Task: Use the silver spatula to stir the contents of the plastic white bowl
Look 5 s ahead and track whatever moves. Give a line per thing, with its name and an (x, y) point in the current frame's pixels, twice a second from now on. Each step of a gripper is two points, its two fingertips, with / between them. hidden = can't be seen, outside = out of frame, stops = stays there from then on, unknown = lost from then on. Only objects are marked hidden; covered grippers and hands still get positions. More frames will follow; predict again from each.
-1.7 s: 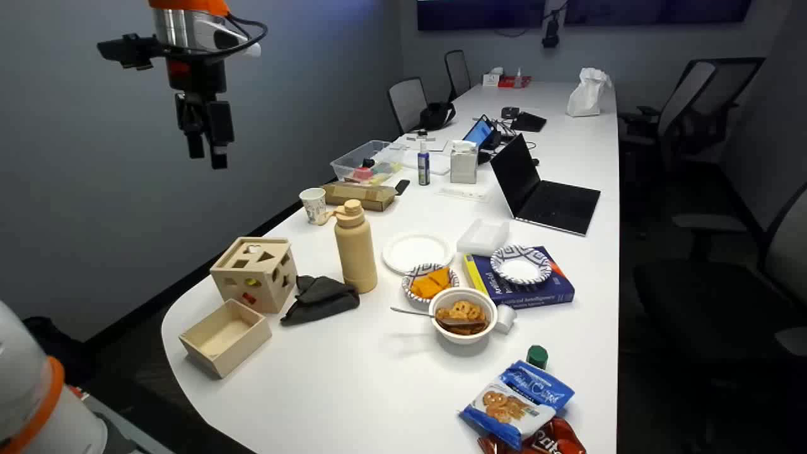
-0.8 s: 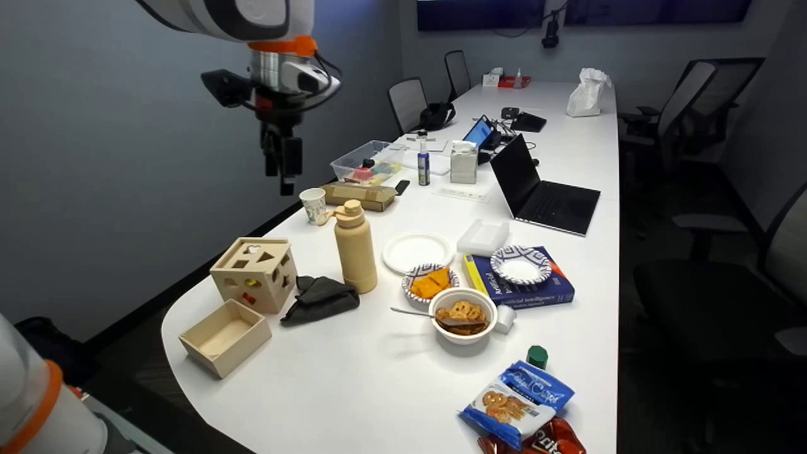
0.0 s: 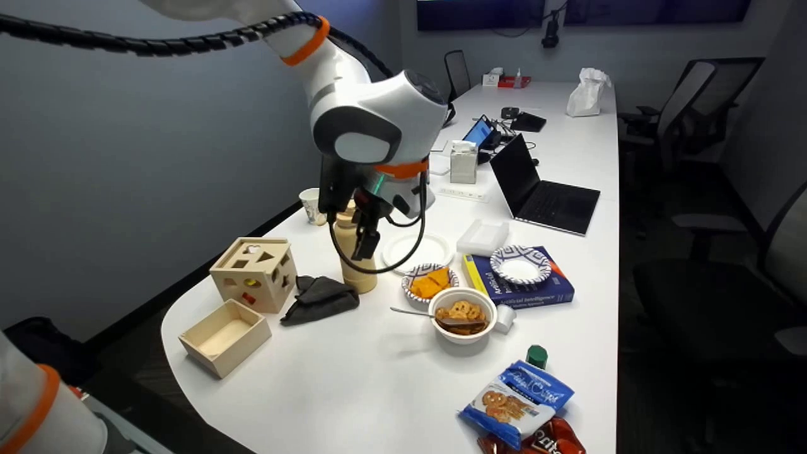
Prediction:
silver spatula: (440, 317) (440, 317) (440, 317) (440, 317) (440, 317) (440, 317) (440, 315) (441, 311) (433, 303) (420, 292) (423, 295)
gripper: (356, 258)/(355, 225) (371, 292)/(376, 256) (382, 315)/(386, 279) (388, 318)/(392, 283) (394, 325)/(398, 290) (398, 324)/(401, 299) (400, 315)/(401, 310) (402, 311)/(403, 310) (389, 290)/(390, 289) (368, 278)/(368, 276) (377, 278)/(378, 277)

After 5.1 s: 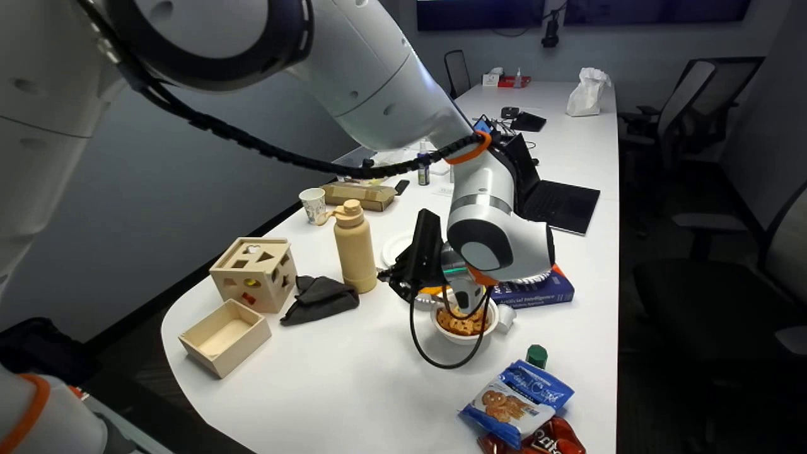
silver spatula: (425, 296) (437, 307) (444, 302) (440, 297) (428, 291) (438, 285) (444, 282) (437, 296) stops
gripper: (379, 279)/(380, 278) (393, 287)/(394, 286) (406, 288)/(407, 287) (396, 271)/(396, 270) (383, 268)/(383, 267) (402, 261)/(402, 260) (404, 258)/(405, 257) (405, 276)/(405, 275) (404, 275)/(405, 274) (394, 271)/(395, 269) (402, 273)/(402, 272)

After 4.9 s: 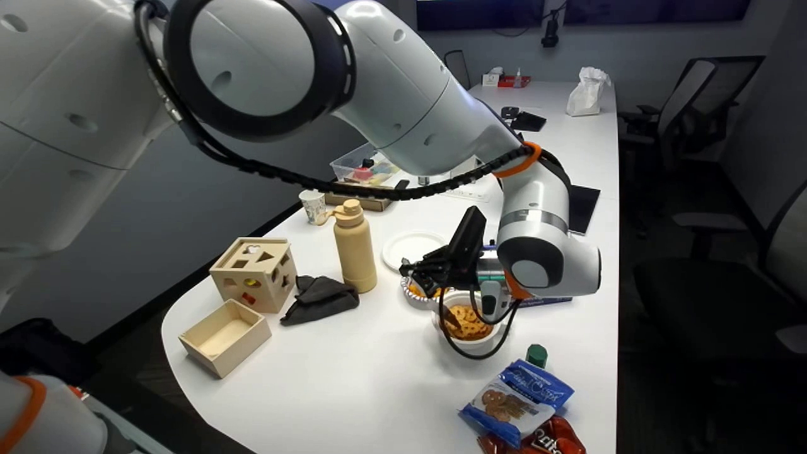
silver spatula: (435, 300) (433, 297) (431, 293) (438, 298) (450, 300) (457, 297) (446, 294) (430, 292) (435, 294) stops
gripper: (400, 273)/(401, 272) (406, 272)/(407, 271) (397, 266)/(397, 265) (401, 270)/(402, 269) (417, 275)/(417, 274) (424, 274)/(425, 273) (411, 268)/(411, 267) (395, 266)/(395, 265) (401, 268)/(401, 267) stops

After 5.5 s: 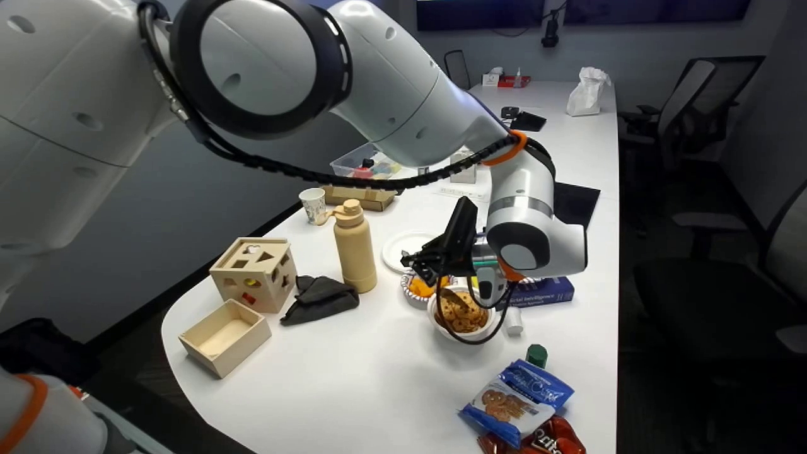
silver spatula: (436, 290) (430, 286) (431, 287) (439, 291) (439, 291) (441, 289) (439, 294) (435, 302) (431, 310) (441, 313) (451, 315)
gripper: (402, 264)/(403, 263) (393, 260)/(394, 259) (395, 262)/(395, 261) (407, 267)/(407, 266) (403, 264)/(404, 264) (405, 263)/(406, 263) (407, 266)/(408, 265) (407, 270)/(410, 267) (406, 274)/(418, 262) (406, 274)/(422, 258) (404, 266)/(419, 247)

